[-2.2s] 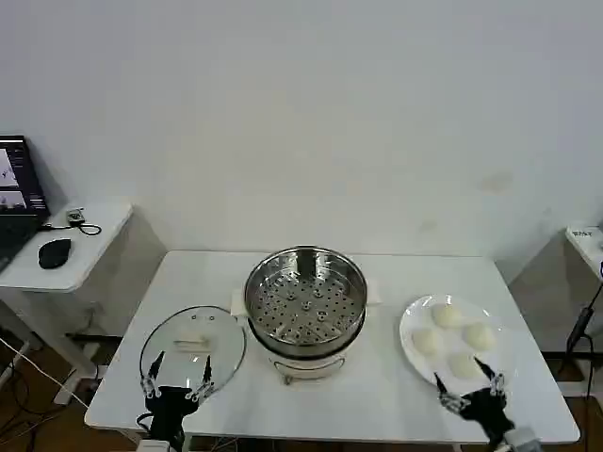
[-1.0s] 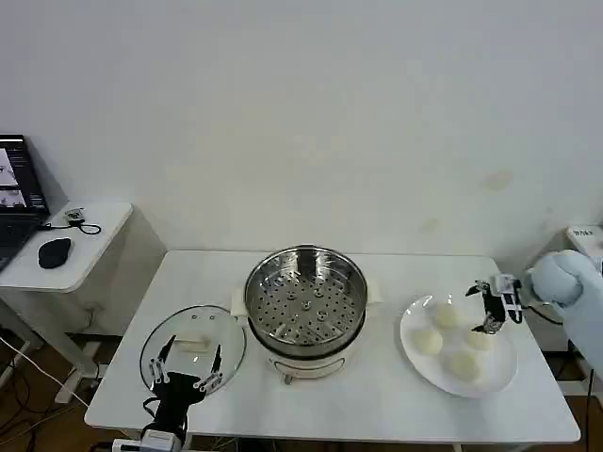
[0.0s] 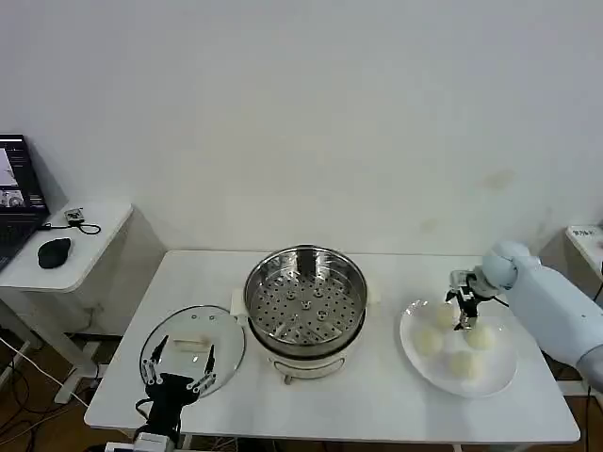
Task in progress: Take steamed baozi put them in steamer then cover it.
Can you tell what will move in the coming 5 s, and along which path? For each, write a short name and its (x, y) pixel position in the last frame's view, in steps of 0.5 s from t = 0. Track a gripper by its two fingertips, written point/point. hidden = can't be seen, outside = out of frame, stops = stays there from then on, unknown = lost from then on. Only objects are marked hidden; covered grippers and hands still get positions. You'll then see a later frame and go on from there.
white baozi: (447, 315) (447, 310) (446, 284) (390, 244) (338, 253) (305, 269) (301, 275) stops
robot's left gripper: (174, 334)/(214, 343) (174, 335)/(213, 343) (173, 333)/(213, 341) (166, 338)/(205, 346) (155, 346)/(195, 349) (153, 349)/(192, 350) (150, 351)/(190, 352) (154, 348)/(194, 350) (163, 338)/(203, 342) (176, 336)/(214, 342) (175, 340)/(214, 346)
robot's right gripper: (449, 331)/(443, 309) (451, 325)/(445, 304) (439, 281)/(432, 260) (368, 251)/(356, 230) (316, 272)/(299, 254) (311, 285)/(292, 271) (312, 286)/(287, 272) (311, 276)/(285, 260) (375, 263)/(355, 238) (437, 320)/(424, 289) (444, 355)/(433, 324)

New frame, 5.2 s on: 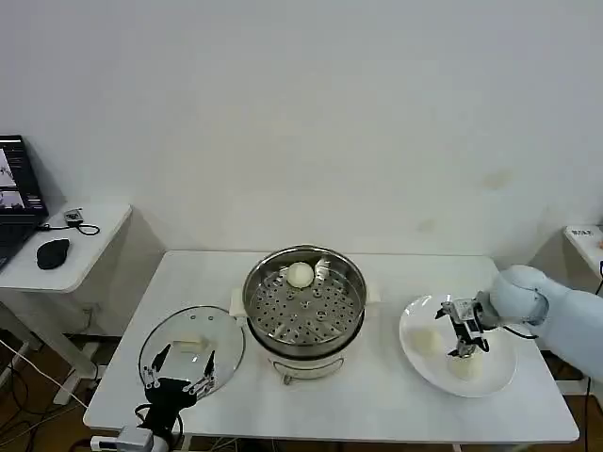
white baozi: (427, 341) (426, 340) (425, 339) (398, 320) (353, 289) (308, 259) (276, 294) (270, 302) stops
robot's left gripper: (174, 342)/(213, 347) (173, 342)/(211, 347) (172, 343)/(211, 348) (174, 339)/(212, 345) (169, 331)/(208, 336) (150, 324)/(191, 328) (144, 322)/(185, 326) (142, 322)/(184, 326) (147, 321)/(189, 325) (155, 323)/(196, 327) (156, 328)/(196, 333)
robot's right gripper: (443, 357)/(433, 326) (431, 358)/(422, 329) (426, 353)/(420, 331) (426, 317)/(420, 294) (372, 266)/(365, 241) (294, 287)/(290, 262) (271, 312)/(269, 288) (267, 320)/(265, 290) (277, 301)/(274, 270) (366, 293)/(357, 262) (453, 337)/(442, 305)

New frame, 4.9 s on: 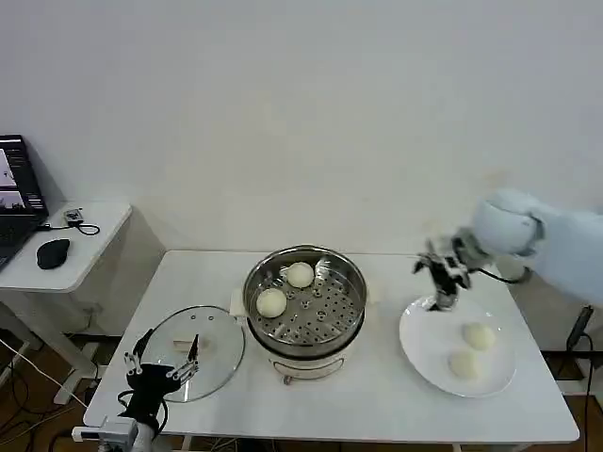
white baozi: (464, 364) (464, 364) (464, 364) (464, 364) (467, 356) (456, 313) (415, 293) (360, 301) (305, 310) (306, 319) (306, 328)
robot's left gripper: (156, 327)/(196, 332) (154, 334)/(194, 339) (152, 337)/(192, 342) (151, 338)/(191, 342) (151, 336)/(191, 340) (152, 332)/(193, 336) (145, 334)/(186, 338) (135, 336)/(177, 340) (129, 338)/(171, 341) stops
robot's right gripper: (442, 326)/(431, 294) (475, 373)/(463, 341) (474, 383)/(462, 352) (468, 381)/(459, 355) (469, 374)/(461, 350) (456, 317)/(448, 293) (395, 278)/(384, 254) (333, 301)/(316, 280) (312, 329)/(291, 313) (317, 344)/(294, 330) (320, 345)/(291, 327)

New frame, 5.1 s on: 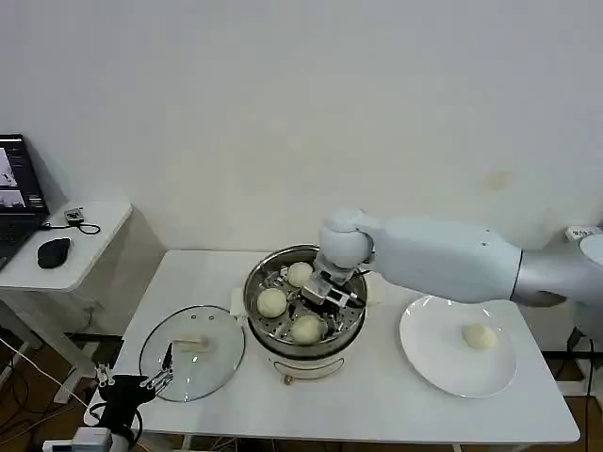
white baozi: (479, 336) (479, 336) (479, 336) (479, 336) (479, 336) (479, 336) (479, 335) (472, 319) (431, 270) (394, 248) (362, 269)
robot's left gripper: (128, 336)/(171, 339) (133, 329)/(175, 333) (134, 322)/(175, 326) (137, 324)/(178, 329) (137, 329)/(178, 333) (132, 330)/(173, 334) (130, 332)/(171, 336) (133, 329)/(174, 333) (135, 321)/(177, 326) (130, 320)/(173, 325) (127, 319)/(170, 324)
robot's right gripper: (319, 342)/(290, 323) (331, 287)/(309, 260) (426, 276)/(414, 245) (484, 319)/(476, 288) (495, 345)/(488, 316) (483, 352)/(477, 324) (479, 348)/(475, 325) (481, 336)/(477, 314) (447, 274)/(442, 249) (355, 253)/(352, 227) (330, 288)/(328, 264)

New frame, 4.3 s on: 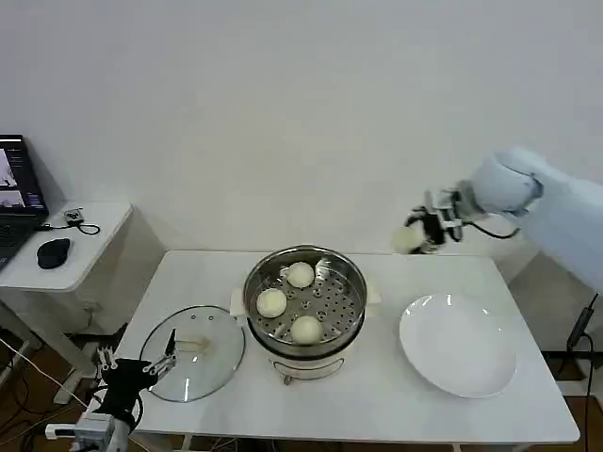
white baozi: (407, 240) (375, 261) (343, 282) (330, 291) stops
glass lid with cream handle: (192, 353) (192, 353) (192, 353) (192, 353) (192, 353) (192, 353) (192, 353) (192, 353) (192, 353) (191, 352) (184, 344)
robot's left gripper: (131, 320)/(174, 325) (127, 319)/(170, 324) (127, 322)/(169, 326) (126, 324)/(168, 328) (126, 324)/(168, 328) (130, 324)/(171, 328) (132, 329)/(172, 337) (150, 333)/(175, 353) (185, 336)/(194, 358) (194, 322)/(199, 342) (197, 322)/(197, 322)
robot's right gripper: (391, 252)/(387, 226) (331, 274)/(329, 249) (329, 301)/(327, 277) (330, 311)/(328, 282) (328, 294)/(327, 263) (323, 263)/(332, 230) (340, 242)/(369, 218) (463, 297)/(501, 290) (479, 313)/(520, 309) (474, 322)/(515, 318) (471, 326)/(511, 322)

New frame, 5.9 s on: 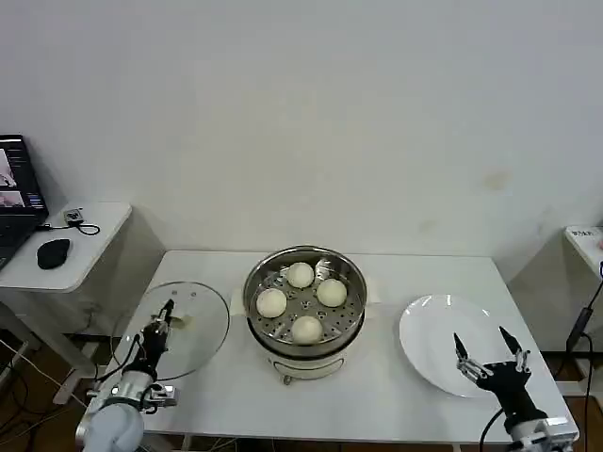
glass lid with cream handle: (171, 331) (175, 298) (199, 274) (246, 272) (278, 278) (297, 287) (304, 292) stops
robot's left gripper: (178, 305)/(178, 305) (170, 263)/(170, 263) (204, 244)/(204, 244) (256, 239)/(256, 239) (288, 248)/(288, 248) (304, 257)/(304, 257) (311, 261)/(311, 261) (312, 261)/(312, 261) (313, 252)/(314, 276) (311, 252)/(313, 277) (303, 257)/(307, 282)
robot's right gripper: (459, 329)/(498, 324) (447, 334)/(485, 327) (432, 337)/(469, 330) (422, 340)/(458, 332) (410, 341)/(445, 333) (403, 344)/(437, 335) (400, 346)/(434, 337) (398, 347)/(431, 337) (395, 348)/(429, 338) stops

